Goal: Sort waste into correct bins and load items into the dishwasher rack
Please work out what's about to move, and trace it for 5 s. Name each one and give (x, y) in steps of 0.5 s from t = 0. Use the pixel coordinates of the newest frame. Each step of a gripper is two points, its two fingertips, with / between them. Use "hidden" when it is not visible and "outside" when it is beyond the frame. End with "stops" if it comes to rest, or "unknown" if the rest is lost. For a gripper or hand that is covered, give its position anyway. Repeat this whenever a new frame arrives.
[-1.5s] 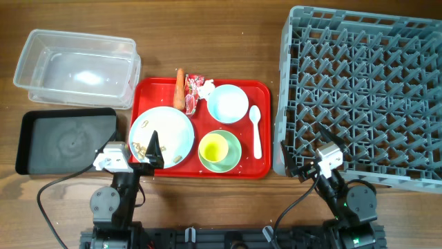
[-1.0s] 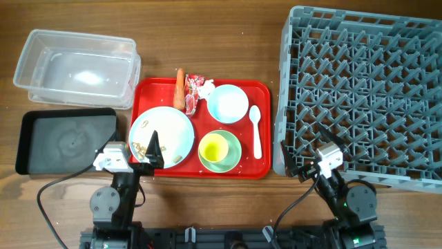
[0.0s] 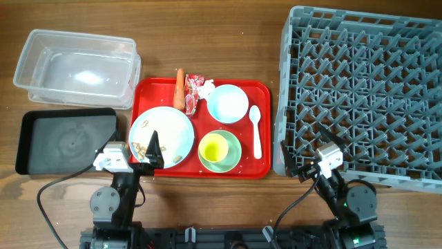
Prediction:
yellow cup: (213, 148) (213, 148) (213, 148) (213, 143) (210, 115) (207, 88) (210, 72) (219, 73) (231, 80) (242, 78) (323, 116)
robot's left gripper: (118, 132)/(154, 132) (118, 126)/(153, 127) (130, 93)/(163, 83) (185, 137)/(203, 136) (198, 141)/(202, 141) (194, 111)/(194, 111) (201, 81)/(201, 81) (211, 85)/(211, 85) (219, 91)/(219, 91) (219, 99)/(229, 83) (195, 90)/(212, 73)
robot's right gripper: (282, 142)/(317, 124) (292, 131)/(330, 112) (264, 91)/(294, 81) (274, 92)/(308, 91) (275, 94)/(309, 94) (275, 91)/(307, 91) (243, 91)/(253, 66) (234, 88)/(240, 68) (247, 95)/(250, 71) (249, 93)/(254, 77) (321, 123)/(342, 131)

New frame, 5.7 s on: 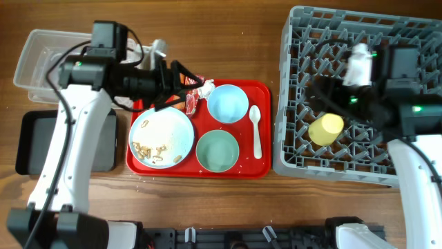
light blue bowl: (228, 104) (228, 104) (237, 98) (349, 56) (381, 51) (375, 48) (350, 61) (342, 65) (340, 67) stops
green bowl: (218, 151) (218, 151) (218, 151) (218, 151) (218, 151) (218, 151) (218, 151) (220, 151) (223, 152) (250, 140) (312, 111)
robot's left gripper: (186, 97)/(201, 84) (62, 122)/(97, 91) (48, 130)/(84, 97) stops
robot's right gripper: (304, 92)/(328, 96) (242, 98)/(260, 99) (251, 106)/(252, 106) (374, 52)/(375, 52) (391, 66)/(391, 66) (393, 44)/(394, 44) (336, 68)/(356, 58) (258, 77)/(281, 70) (230, 157)/(245, 148) (250, 131)/(250, 131) (409, 63)/(409, 63)

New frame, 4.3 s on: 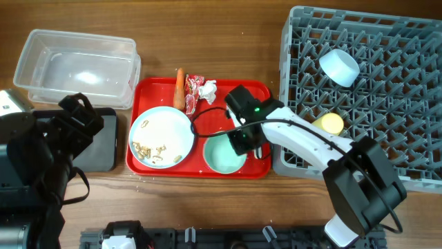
yellow cup: (325, 129) (325, 129) (325, 129) (325, 129) (325, 129) (325, 129) (325, 129) (325, 129) (327, 131) (330, 135) (332, 136)
green bowl: (225, 152) (287, 122) (349, 93) (410, 63) (380, 73) (374, 75) stops
white plastic spoon: (256, 131) (256, 131) (256, 131) (256, 131) (256, 131) (256, 131) (253, 132) (286, 100) hidden hidden hidden
robot's right gripper: (242, 146)/(242, 146) (327, 67)/(327, 67) (441, 69)/(441, 69) (413, 63)/(420, 63) (318, 58)/(347, 53) (235, 114)/(256, 105) (249, 135)/(256, 134) (284, 80)/(285, 80) (281, 83)/(294, 85) (278, 136)/(279, 136) (262, 99)/(277, 97)

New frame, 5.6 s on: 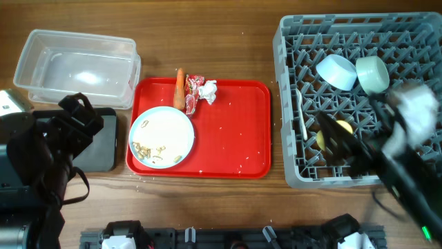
robot's left gripper: (47, 130)/(84, 97) (47, 130)/(83, 97) (47, 130)/(83, 97) (47, 130)/(83, 97) (47, 130)/(83, 97) (47, 130)/(83, 97) (47, 130)/(83, 97) (46, 128)/(82, 94) (75, 110)/(106, 85) (190, 101)/(212, 99) (204, 85)/(224, 85)
robot's right gripper: (320, 113)/(370, 96) (327, 132)/(367, 132) (303, 127)/(336, 121) (305, 126)/(344, 119) (335, 123)/(378, 125) (340, 125)/(381, 129) stops

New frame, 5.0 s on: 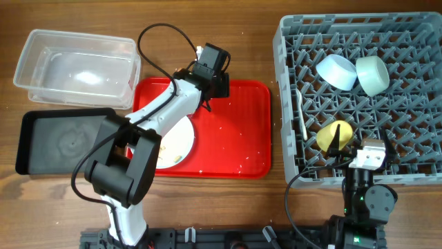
carrot: hidden hidden (180, 89) (180, 89) (172, 93) (136, 113) (100, 133) (81, 148) (89, 156) (93, 159) (93, 159)
red wrapper: hidden hidden (193, 94) (194, 94) (195, 95) (195, 96) (195, 97) (195, 98) (196, 99) (179, 93) (150, 84)
robot's left gripper: (204, 85)/(223, 85) (207, 81)/(208, 81) (95, 65)/(107, 58) (157, 79)/(176, 76) (171, 95)/(185, 95) (174, 99)/(176, 99) (106, 103)/(111, 101) (89, 168)/(90, 164) (96, 168)/(102, 144) (174, 91)/(201, 93) (188, 98)/(201, 100)

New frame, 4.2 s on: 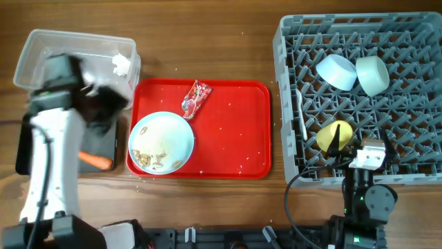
red wrapper: (196, 99) (168, 90) (139, 80) (110, 71) (103, 74) (97, 75) stops
light blue plate: (161, 142) (161, 142) (161, 142) (161, 142) (161, 142) (161, 142) (158, 143) (156, 135) (132, 131) (107, 129) (91, 124)
rice and peanut scraps: (155, 150) (155, 150) (155, 150) (155, 150) (155, 150) (155, 150) (152, 151) (150, 142) (127, 139) (103, 143) (96, 143)
robot's left gripper: (111, 125)/(126, 106) (184, 93)/(208, 98) (193, 101)/(194, 101) (101, 63)/(102, 62) (110, 76)/(129, 61) (184, 135)/(197, 134) (188, 144)/(192, 144) (188, 138)/(188, 138) (168, 124)/(168, 124) (127, 115)/(128, 115) (93, 111)/(93, 111)

